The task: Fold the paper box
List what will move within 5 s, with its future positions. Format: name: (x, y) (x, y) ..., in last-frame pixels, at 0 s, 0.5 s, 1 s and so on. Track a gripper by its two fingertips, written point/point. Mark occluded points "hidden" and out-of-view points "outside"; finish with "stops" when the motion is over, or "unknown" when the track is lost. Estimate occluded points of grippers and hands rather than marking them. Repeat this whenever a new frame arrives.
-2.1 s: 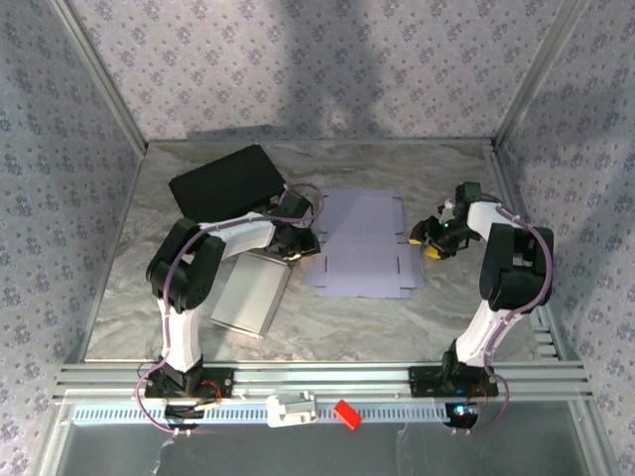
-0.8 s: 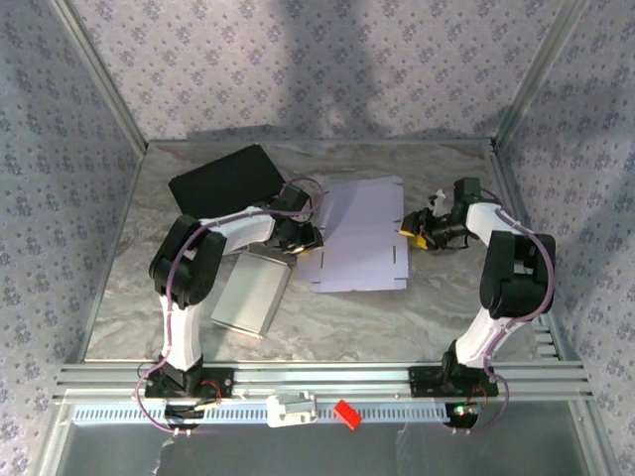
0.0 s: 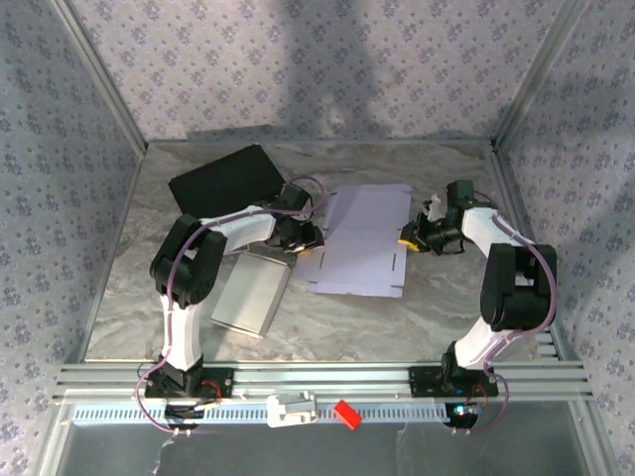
lavender paper box: (360, 241) (375, 221) (374, 220) (375, 216) (377, 202) (368, 220) (382, 212) (362, 234) (356, 244) (358, 246) (360, 247)
robot's left gripper: (309, 250)/(320, 246) (333, 241)/(348, 252) (327, 254)/(335, 274) (326, 238)/(331, 251) (339, 218)/(340, 219) (343, 241)/(344, 241) (334, 230)/(335, 229) (307, 235)/(309, 236) (310, 232)/(311, 233) (302, 230)/(317, 241) (286, 231)/(306, 244)
robot's right gripper: (399, 240)/(402, 243) (405, 219)/(406, 219) (405, 215)/(405, 216) (404, 218)/(405, 219) (430, 178)/(442, 199) (436, 164)/(456, 182) (455, 156)/(475, 175) (368, 179)/(382, 199) (360, 183)/(366, 197) (371, 196)/(371, 197) (391, 198)/(391, 198)

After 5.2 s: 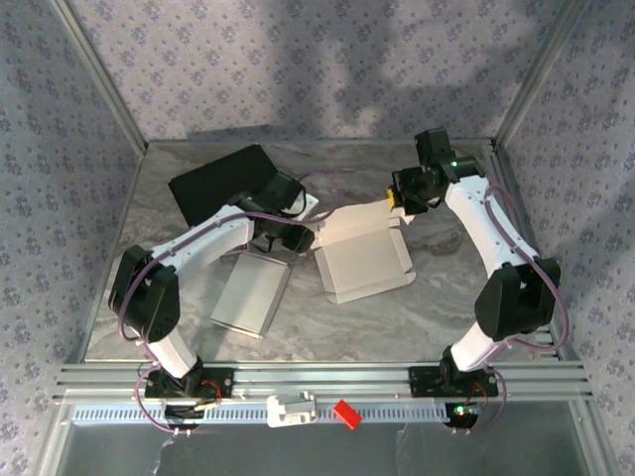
lavender paper box: (361, 248) (363, 248) (364, 247) (366, 247) (366, 249) (367, 250) (367, 252) (365, 251) (371, 246) (379, 238) (384, 235)
robot's left gripper: (292, 233)/(307, 242) (307, 237)/(308, 238) (308, 235)/(309, 235) (308, 235)/(309, 235) (309, 235)/(310, 235) (306, 234)/(315, 239) (308, 200)/(323, 201) (327, 215)/(341, 212) (330, 213)/(344, 211) (291, 204)/(299, 199) (315, 219)/(317, 215)
robot's right gripper: (391, 199)/(391, 200) (395, 183)/(401, 206) (360, 189)/(366, 207) (358, 192)/(360, 198) (358, 191)/(360, 196) (363, 199)/(363, 200) (368, 202)/(368, 202) (368, 201)/(368, 201) (367, 201)/(367, 202) (395, 191)/(395, 191) (407, 193)/(407, 193)

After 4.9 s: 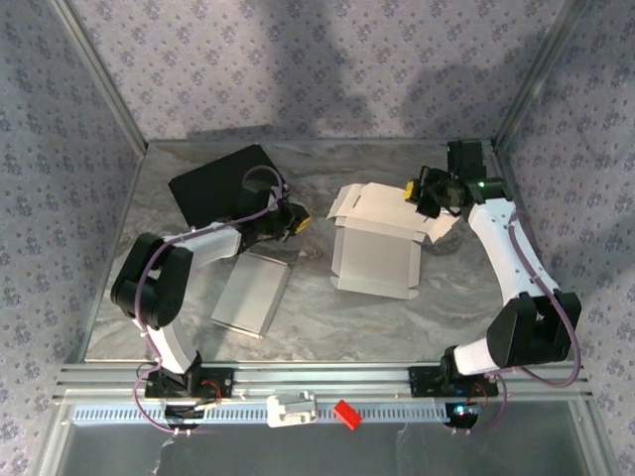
lavender paper box: (385, 236) (381, 233) (380, 226) (380, 226) (380, 230) (382, 236) (382, 244) (382, 250) (385, 258) (369, 227) (368, 230)
robot's left gripper: (307, 221)/(310, 217) (326, 214)/(328, 209) (332, 212)/(333, 208) (337, 218)/(339, 213) (330, 231)/(336, 225) (309, 250)/(319, 245) (299, 227)/(307, 224) (311, 241)/(320, 243) (306, 247)/(315, 248) (281, 230)/(291, 231) (279, 242)/(289, 241)
robot's right gripper: (407, 193)/(407, 193) (406, 189)/(406, 190) (408, 183)/(408, 184) (407, 182)/(406, 182) (401, 183)/(400, 183) (393, 182)/(393, 183) (378, 197)/(378, 197) (372, 201)/(372, 201) (374, 211)/(374, 211) (360, 187)/(360, 188) (359, 196)/(359, 197)

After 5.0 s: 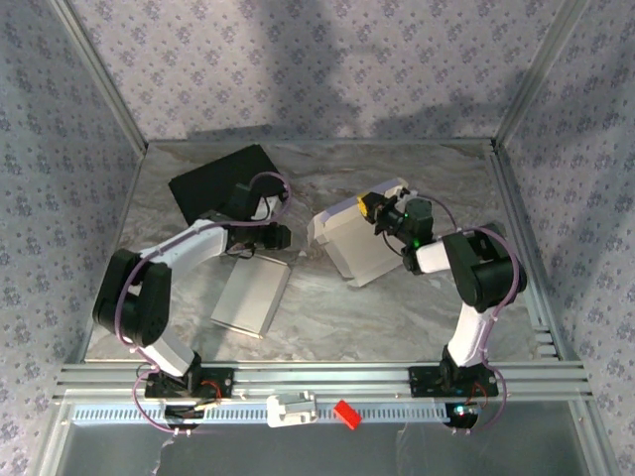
robot's left gripper: (279, 242)/(289, 241) (289, 236)/(299, 238) (305, 232)/(314, 236) (310, 236)/(319, 241) (316, 234)/(323, 239) (319, 231)/(324, 235) (319, 222)/(325, 225) (319, 220)/(325, 224) (316, 219)/(323, 222) (310, 223)/(318, 226) (300, 222)/(308, 224)
robot's right gripper: (359, 197)/(359, 197) (359, 197)/(359, 198) (358, 196)/(358, 196) (358, 195)/(358, 195) (357, 193)/(357, 193) (359, 190)/(359, 191) (357, 182)/(357, 182) (359, 183)/(359, 184) (358, 183)/(358, 184) stops

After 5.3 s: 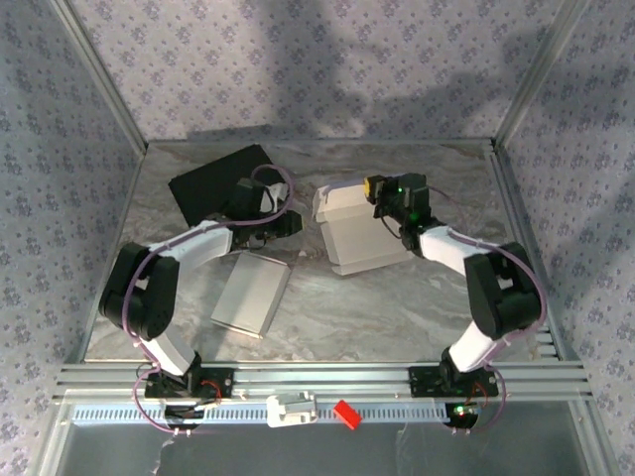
lavender paper box: (366, 225) (374, 213) (378, 212) (377, 209) (380, 210) (383, 210) (379, 218) (377, 218) (375, 221) (373, 223) (373, 225)
robot's left gripper: (296, 225)/(302, 224) (309, 213)/(312, 208) (331, 201)/(333, 194) (336, 194)/(337, 186) (339, 201)/(343, 193) (341, 202)/(347, 194) (331, 216)/(340, 209) (303, 250)/(315, 245) (290, 225)/(301, 222) (304, 219)/(315, 222) (311, 226)/(321, 231)
robot's right gripper: (367, 180)/(367, 180) (393, 173)/(393, 174) (407, 168)/(407, 169) (408, 167)/(408, 167) (409, 166)/(408, 166) (409, 164)/(408, 164) (401, 166)/(401, 166) (380, 171)/(380, 171) (364, 187)/(364, 187) stops

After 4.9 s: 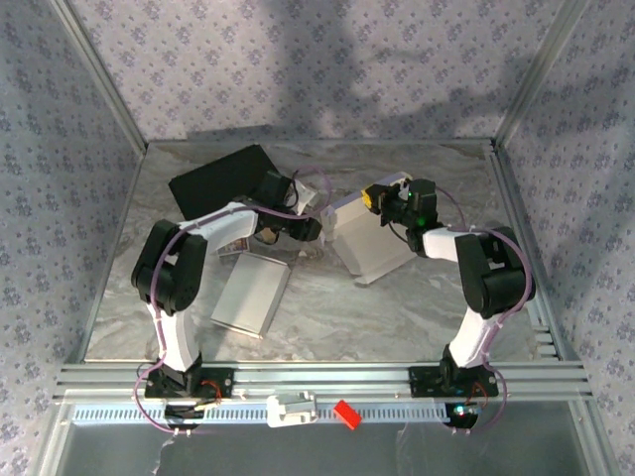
robot's left gripper: (310, 227)/(320, 232) (318, 223)/(327, 229) (322, 225)/(332, 231) (324, 224)/(332, 230) (326, 224)/(333, 229) (325, 221)/(333, 225) (321, 221)/(331, 224) (321, 219)/(330, 221) (321, 217)/(331, 219) (321, 215)/(330, 215) (321, 211)/(328, 211)

